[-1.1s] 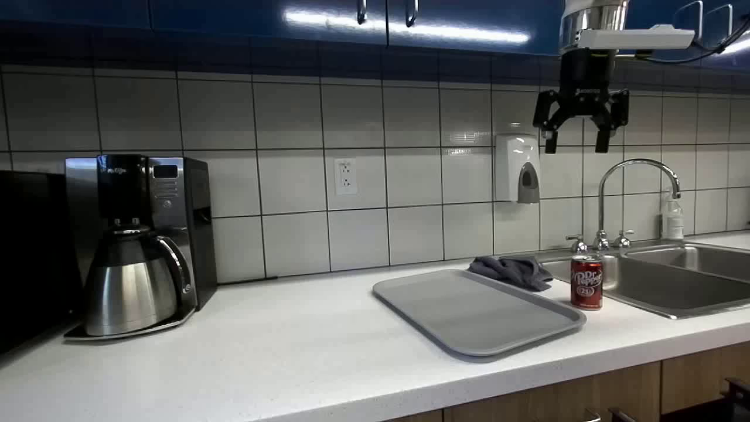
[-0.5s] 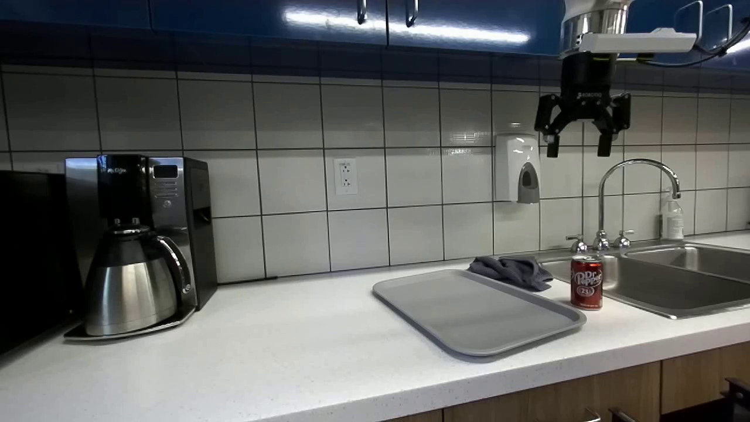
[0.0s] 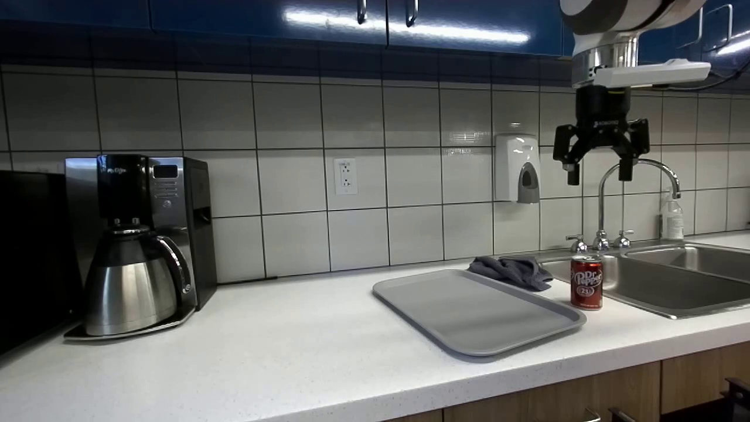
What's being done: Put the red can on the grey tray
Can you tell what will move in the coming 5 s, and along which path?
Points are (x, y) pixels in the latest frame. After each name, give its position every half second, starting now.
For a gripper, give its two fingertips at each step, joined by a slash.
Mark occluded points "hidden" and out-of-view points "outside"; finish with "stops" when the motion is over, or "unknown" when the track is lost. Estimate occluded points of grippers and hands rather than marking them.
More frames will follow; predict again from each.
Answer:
red Dr Pepper can: (586, 284) (586, 284) (586, 284) (586, 284) (586, 284) (586, 284) (587, 284) (581, 278) (561, 261) (542, 245) (523, 248)
gripper: (622, 179)/(576, 184) (629, 209)/(586, 216) (621, 239)/(579, 245) (615, 251)/(574, 257) (610, 258)/(570, 263) (606, 267)/(565, 272) (605, 270)/(564, 275) (600, 275)/(572, 278) (590, 262)/(562, 265) (557, 231)/(530, 233) (537, 241)/(512, 244)

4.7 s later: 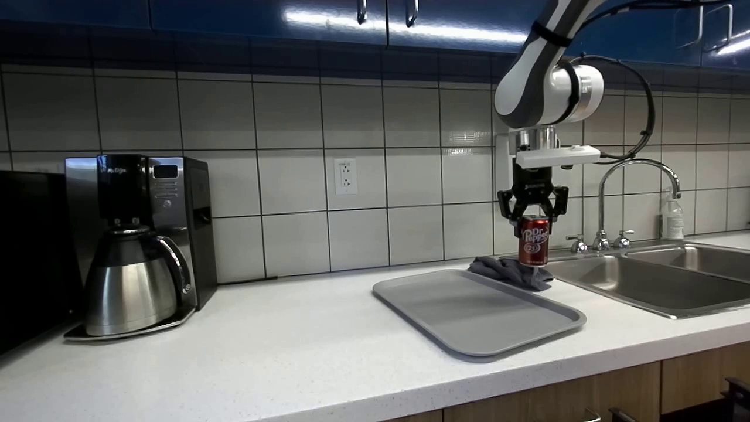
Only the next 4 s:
red Dr Pepper can: (533, 241) (514, 252) (495, 258) (485, 264) (478, 268) stops
gripper: (546, 234)/(521, 237) (527, 245)/(502, 248) (506, 250)/(483, 253) (492, 258)/(469, 260) (490, 262)/(467, 264) (493, 252)/(460, 254) (504, 230)/(470, 230) (546, 221)/(509, 220) (584, 203)/(543, 202)

